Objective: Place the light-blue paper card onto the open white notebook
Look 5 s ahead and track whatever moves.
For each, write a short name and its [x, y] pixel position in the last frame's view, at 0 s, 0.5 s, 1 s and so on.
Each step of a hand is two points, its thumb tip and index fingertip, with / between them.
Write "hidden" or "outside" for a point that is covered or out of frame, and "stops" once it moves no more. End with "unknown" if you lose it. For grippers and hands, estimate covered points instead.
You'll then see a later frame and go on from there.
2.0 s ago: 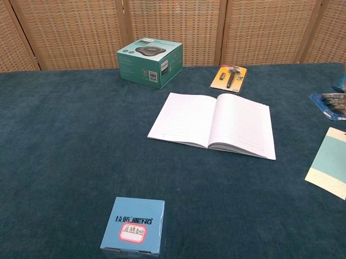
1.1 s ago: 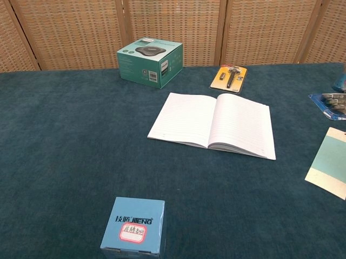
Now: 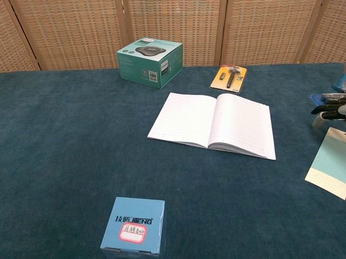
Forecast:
light-blue paper card: [335, 161] [335, 161] [336, 161] [342, 168] [343, 170] stops
five-fingered robot hand: [345, 138]/[315, 127] [345, 144]/[323, 131] [345, 148]/[330, 134] outside outside outside outside [345, 170]/[345, 144] [345, 178]/[345, 151] [345, 182]/[343, 154] [345, 183]/[343, 156]

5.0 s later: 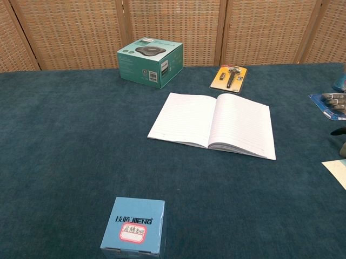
light-blue paper card: [343, 170] [344, 172] [344, 172] [344, 172] [343, 139] [308, 73] [228, 68] [200, 86] [201, 92] [200, 101] [195, 113]
five-fingered robot hand: [345, 183]/[343, 156] [345, 184]/[345, 159] [345, 184]/[345, 159] [345, 183]/[345, 159] [345, 152]/[344, 127] [319, 87]/[284, 66] [238, 80]/[207, 65] [211, 95]/[181, 87] [211, 101]/[181, 98] [210, 106]/[179, 107] [202, 101]/[162, 102]

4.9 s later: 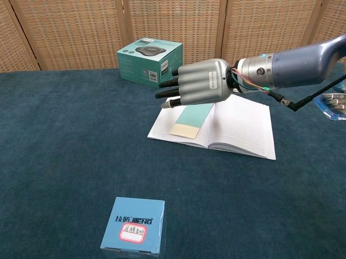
light-blue paper card: [195, 113] [195, 113] [195, 113] [195, 113] [196, 115] [199, 117] [201, 118] stops
five-fingered robot hand: [202, 103]/[163, 106] [201, 96]/[160, 86] [196, 100]/[171, 99] [200, 112]/[177, 111] [206, 121]/[181, 120] [211, 125]/[186, 125] [215, 127]/[190, 127] stops

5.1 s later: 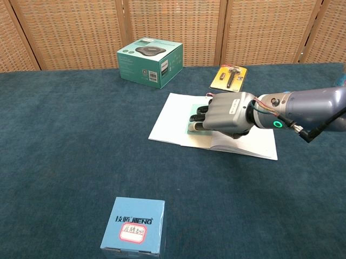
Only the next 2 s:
five-fingered robot hand: [217, 129]/[190, 129] [215, 126]/[188, 126] [213, 122]/[185, 121] [230, 73]/[196, 67] [345, 40]/[341, 30]

